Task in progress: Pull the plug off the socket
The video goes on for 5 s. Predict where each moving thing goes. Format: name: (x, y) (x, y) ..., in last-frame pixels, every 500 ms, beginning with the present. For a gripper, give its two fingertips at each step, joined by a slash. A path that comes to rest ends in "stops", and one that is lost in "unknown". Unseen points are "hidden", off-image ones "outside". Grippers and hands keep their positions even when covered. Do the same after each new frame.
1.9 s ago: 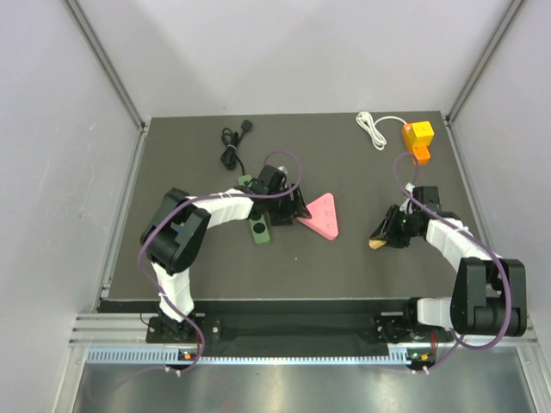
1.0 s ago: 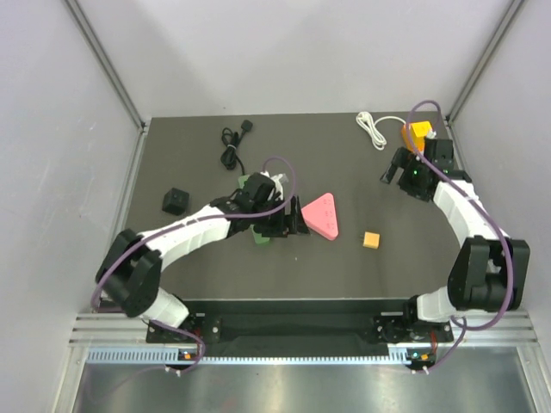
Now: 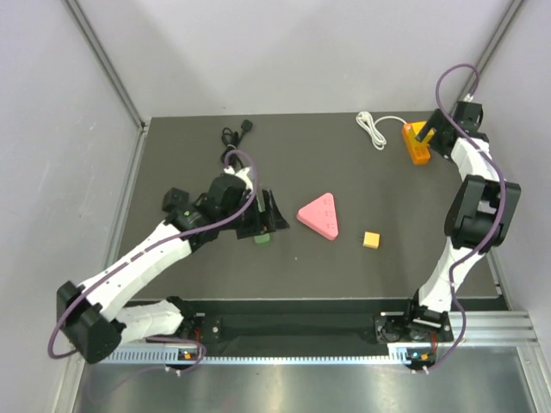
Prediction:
orange power strip: (416, 144) (417, 143) (414, 142) (403, 144) (382, 162) (361, 183) (356, 188) stops
yellow cube plug: (421, 133) (422, 133) hidden hidden hidden (357, 181) stops
robot's left gripper: (265, 232)/(288, 226) (299, 214)/(320, 209) (304, 209)/(325, 203) (292, 213)/(313, 208) (294, 215)/(313, 211) (299, 204)/(318, 199) (302, 185)/(323, 180) (330, 163)/(356, 162) (344, 168)/(370, 171) (343, 173)/(371, 176) (348, 176)/(373, 178)
robot's right gripper: (417, 140)/(440, 154) (412, 137)/(437, 143) (407, 149)/(426, 153) (398, 152)/(410, 154) (371, 175)/(383, 177) (349, 202)/(369, 203) (350, 192)/(378, 196) (388, 209)/(411, 226) (381, 208)/(395, 222) stops

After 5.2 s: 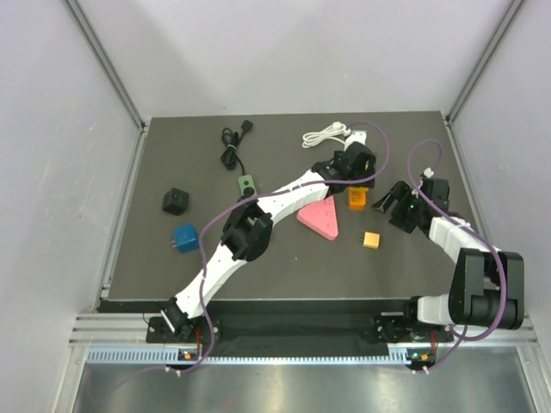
yellow cube plug: (358, 179) (357, 177) (353, 177) (351, 178) (349, 179) (348, 180) (346, 182) (343, 181) (329, 178) (309, 182) (292, 191)
robot's left gripper: (349, 177)/(370, 179) (346, 176)/(366, 177) (342, 178)/(361, 177) (342, 181)/(360, 178) (342, 181)/(359, 178) (340, 183)/(357, 181) (338, 184)/(354, 179) (333, 186)/(349, 182) (320, 181)/(336, 175) (288, 185)/(303, 178) (282, 194)/(299, 189)
robot's right gripper: (373, 207)/(389, 220) (364, 202)/(379, 214) (357, 196)/(369, 205) (358, 193)/(364, 198) stops

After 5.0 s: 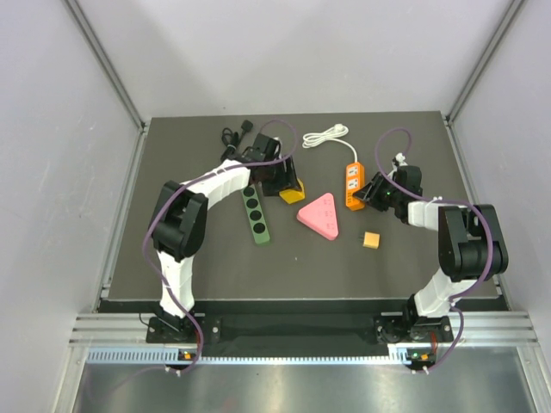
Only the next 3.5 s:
orange power strip: (355, 186) (355, 186) (355, 186) (359, 182) (367, 160) (372, 162) hidden (372, 162)
yellow cube plug: (292, 191) (289, 187) (291, 179) (279, 179) stops
robot's left gripper: (283, 194)/(299, 189) (280, 190)/(297, 186) (278, 177)/(302, 172) (261, 168)/(289, 165) (251, 208)/(276, 204) (243, 231)/(266, 228) (247, 254)/(266, 248) (255, 256)/(264, 254)
robot's right gripper: (356, 195)/(361, 199) (356, 196)/(361, 199) (356, 196)/(361, 199) (359, 192)/(365, 195) (367, 166)/(372, 170) (380, 154)/(404, 162) (331, 202)/(359, 198) (347, 246)/(368, 252)

